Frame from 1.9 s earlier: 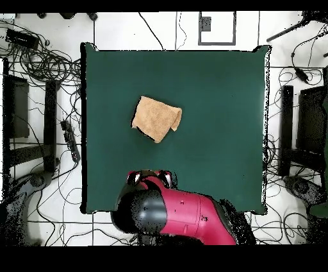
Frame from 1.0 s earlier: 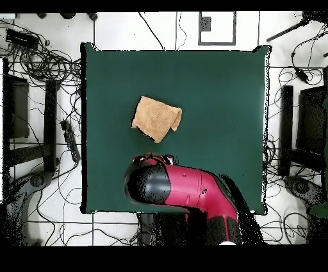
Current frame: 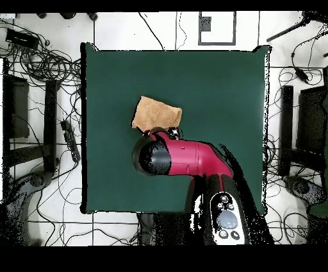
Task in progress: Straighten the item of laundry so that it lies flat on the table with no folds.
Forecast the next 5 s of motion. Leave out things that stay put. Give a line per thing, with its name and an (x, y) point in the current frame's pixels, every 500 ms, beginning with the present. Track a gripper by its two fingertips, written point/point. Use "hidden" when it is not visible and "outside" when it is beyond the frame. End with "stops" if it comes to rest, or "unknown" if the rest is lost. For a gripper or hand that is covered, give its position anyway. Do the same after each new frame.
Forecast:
gripper: (159, 132)/(170, 131) (163, 120)/(175, 118) (172, 110)/(184, 108) (174, 112)/(185, 110) (174, 113)/(185, 111) (173, 117)/(183, 114) (171, 119)/(181, 117) (169, 118)/(179, 116) (168, 115)/(178, 113) (162, 109)/(172, 106) (154, 101)/(165, 98)

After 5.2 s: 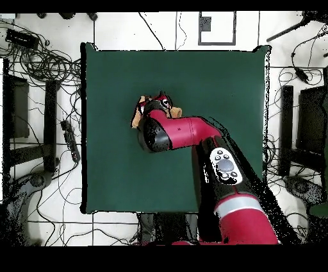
gripper: (148, 95)/(158, 92) (148, 93)/(158, 90) (155, 92)/(164, 89) (162, 90)/(172, 87) (161, 93)/(171, 90) (161, 96)/(170, 93) (161, 97)/(170, 94) (164, 103)/(173, 100) (167, 108)/(176, 105) stops

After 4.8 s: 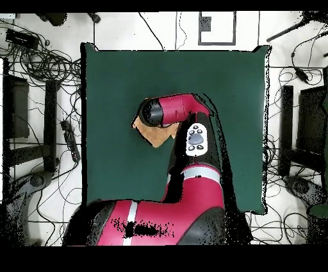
tan towel: (157, 123) (157, 124) (158, 130) (160, 135) (161, 138) (161, 139) (161, 139) (160, 139) (158, 138) (154, 136) (154, 135)
gripper: (167, 108)/(176, 105) (167, 112)/(176, 109) (173, 130)/(182, 128) (177, 140)/(186, 138) (181, 149)/(191, 147) (191, 157)/(200, 157) (189, 155)/(198, 156) (186, 156)/(195, 157) (176, 159)/(185, 159) (170, 155)/(179, 154) (169, 145)/(178, 144)

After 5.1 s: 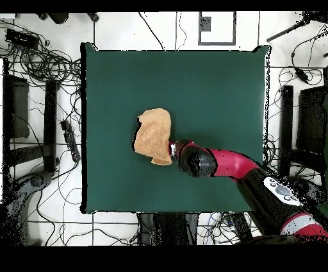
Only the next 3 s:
gripper: (169, 143)/(178, 142) (169, 142)/(178, 141) (164, 149)/(173, 148) (162, 152)/(171, 151) (161, 151)/(169, 150) (158, 152)/(166, 151) (157, 154)/(166, 151)

